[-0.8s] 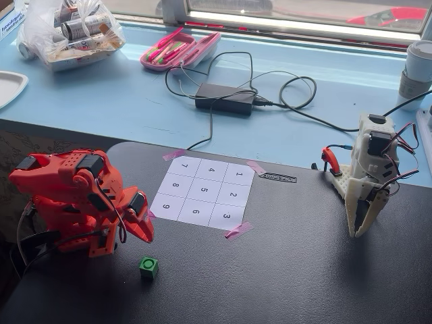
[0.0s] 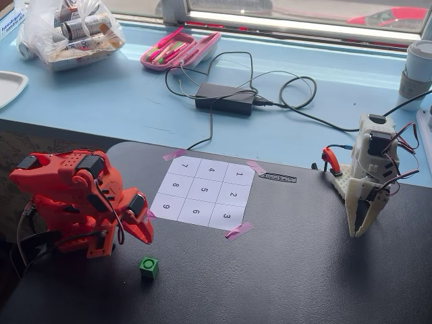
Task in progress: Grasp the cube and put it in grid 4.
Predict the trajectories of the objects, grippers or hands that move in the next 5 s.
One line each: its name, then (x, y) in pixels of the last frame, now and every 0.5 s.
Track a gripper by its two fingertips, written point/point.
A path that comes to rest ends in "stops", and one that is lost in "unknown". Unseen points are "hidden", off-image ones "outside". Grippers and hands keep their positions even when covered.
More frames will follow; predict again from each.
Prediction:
green cube: (149, 268) (149, 268) (149, 268) (149, 268) (149, 268) (149, 268) (147, 267) (144, 260) (173, 229) (207, 167) (199, 162)
left gripper: (149, 244)/(152, 242) (150, 242)/(153, 240) (151, 241)/(154, 239) (149, 242)/(155, 241) (142, 244)/(161, 249) (137, 249)/(166, 258) (136, 259)/(163, 268) (136, 260)/(153, 266) (165, 231)/(181, 235) (200, 171)/(214, 173) (192, 167)/(205, 163)

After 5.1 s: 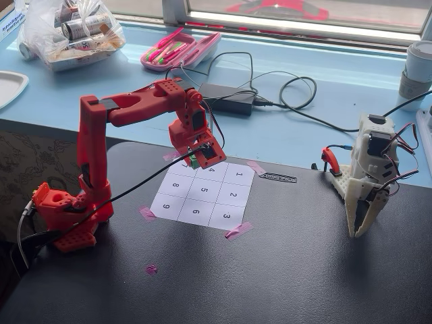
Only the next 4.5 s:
green cube: (196, 161) (209, 163) stops
left gripper: (190, 165)/(203, 161) (203, 167)/(215, 162) (204, 169)/(215, 164) (201, 169)/(219, 161) (205, 144)/(223, 137) (183, 171)/(188, 167) (159, 225)/(162, 222) (152, 237)/(155, 235) (150, 240)/(153, 237) (150, 241)/(153, 238)

